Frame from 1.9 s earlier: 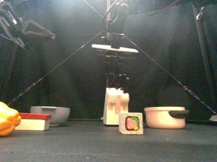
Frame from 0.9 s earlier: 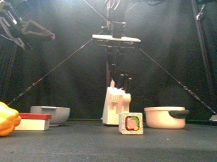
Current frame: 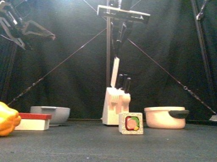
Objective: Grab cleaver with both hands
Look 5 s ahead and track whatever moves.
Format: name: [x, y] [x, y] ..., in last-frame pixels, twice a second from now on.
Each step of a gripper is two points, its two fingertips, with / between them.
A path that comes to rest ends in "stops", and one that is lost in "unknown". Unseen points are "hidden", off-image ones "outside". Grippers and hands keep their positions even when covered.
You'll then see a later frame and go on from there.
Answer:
white cleaver with black handle: [116, 68] [112, 38] [124, 45] hidden hidden hidden hidden hidden hidden hidden hidden
robot's left gripper: [50, 35]/[50, 35] [50, 35]/[50, 35] [50, 34]/[50, 34] [54, 34]/[43, 22] [58, 11]/outside outside outside outside outside outside outside
robot's right gripper: [113, 45]/[120, 46] [115, 8]/[122, 12] [128, 1]/[136, 6] outside outside outside outside outside outside outside outside

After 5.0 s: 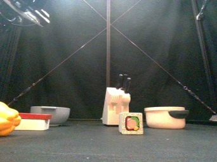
white cleaver with black handle: hidden hidden [78, 15] [79, 37] [79, 42] [79, 42] [80, 44] [88, 55] [96, 65] [101, 66] [104, 66]
robot's left gripper: outside outside [58, 17]/[57, 15] [60, 36]/[59, 34] [60, 35]/[59, 34] [60, 36]/[58, 35] [59, 35]/[58, 34] [66, 41]/[65, 39] [75, 51]/[74, 50] [80, 53]/[79, 52] [81, 55]/[80, 54]
robot's right gripper: outside outside outside/[135, 17] [134, 14]/[156, 28] [120, 6]/[135, 23] [126, 20]/[137, 36] [132, 25]/[134, 45] [128, 39]/[131, 56] [123, 56]/[125, 69] [123, 60]/[125, 70] [128, 64]/[128, 67]

